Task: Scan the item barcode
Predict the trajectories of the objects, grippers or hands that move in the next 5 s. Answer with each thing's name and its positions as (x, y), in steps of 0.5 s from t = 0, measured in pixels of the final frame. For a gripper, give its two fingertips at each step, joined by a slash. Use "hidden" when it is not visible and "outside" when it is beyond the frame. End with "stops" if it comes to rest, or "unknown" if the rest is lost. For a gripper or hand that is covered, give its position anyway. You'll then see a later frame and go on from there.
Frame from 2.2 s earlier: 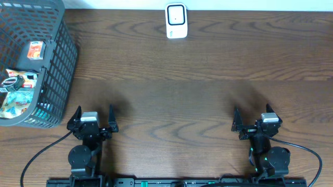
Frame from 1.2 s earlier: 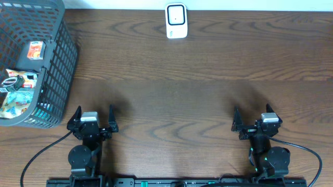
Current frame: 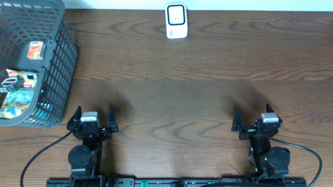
robot's left gripper: (82, 107)/(110, 106) (86, 105)/(114, 106) (86, 106)/(122, 121) (79, 91)/(115, 106) (74, 47)/(107, 54) (78, 29)/(113, 38) (20, 21)/(55, 14) outside/(6, 31) outside/(15, 54) (1, 93)/(18, 70) (8, 101)/(23, 79)

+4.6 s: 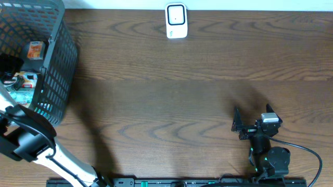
long teal wrapped packet: (21, 96) (21, 96) (21, 96) hidden (14, 71) (7, 52) (99, 32) (163, 56) (175, 72) stops
robot's left gripper: (3, 96)/(19, 73) (11, 102)/(26, 81) (21, 107)/(33, 90) (29, 105)/(33, 100) (12, 79)/(15, 72) outside (97, 27)/(103, 22) (167, 58)/(174, 57) (169, 61)/(189, 58) (65, 29)/(89, 18) outside

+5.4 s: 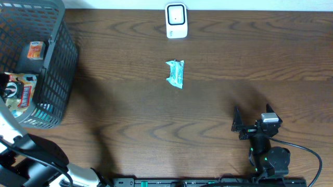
cream snack bag with red label: (19, 95) (19, 95) (19, 95) (19, 95) (19, 92) (20, 90) (20, 90) (20, 90) (20, 90) (19, 87) (16, 75)
robot's left gripper: outside (0, 113)/(11, 92) (10, 109)/(24, 90) (20, 116)/(33, 98) (32, 116)/(39, 108) (34, 108)/(34, 107) (11, 98)/(28, 82) (19, 102)/(40, 91) (17, 97)/(38, 90) (28, 97)/(32, 96) (19, 79)/(21, 78)

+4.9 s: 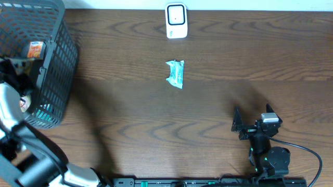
cream snack bag with red label: (18, 84) (15, 56) (15, 35) (114, 33) (151, 57) (157, 66) stops
robot's left gripper: (22, 89)/(25, 88) (4, 55)/(6, 53) outside (122, 33)/(124, 32) (153, 61)/(155, 60) (144, 56)/(154, 51) (10, 43)/(26, 27) outside/(5, 72) (13, 94)/(32, 85) (21, 104)/(38, 94) (33, 119)/(47, 108)

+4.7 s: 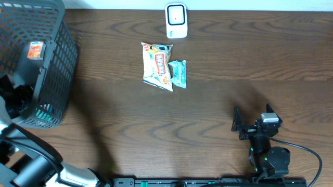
small teal tissue pack: (43, 111) (44, 116) (35, 107) (13, 65) (94, 31) (181, 43) (198, 59) (196, 64) stops
robot's left gripper: (23, 109)/(39, 98) (36, 119)/(49, 109) (43, 115)/(44, 114) outside (100, 11)/(101, 10) (191, 35)/(192, 34) (187, 51)/(201, 47) outside outside outside/(9, 35) (24, 43)/(45, 42)

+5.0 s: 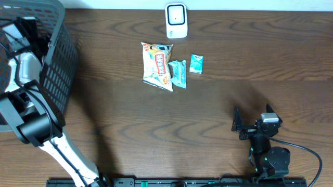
small orange tissue pack: hidden hidden hidden hidden hidden (180, 45) (184, 49) stops
robot's left gripper: (24, 43)/(45, 42) (28, 47)/(47, 47) (39, 49)/(41, 49) outside outside (181, 39)/(183, 39) (177, 52)/(189, 48) (132, 13)/(155, 7) outside/(15, 36) (2, 90)/(25, 73) (20, 101)/(35, 81)

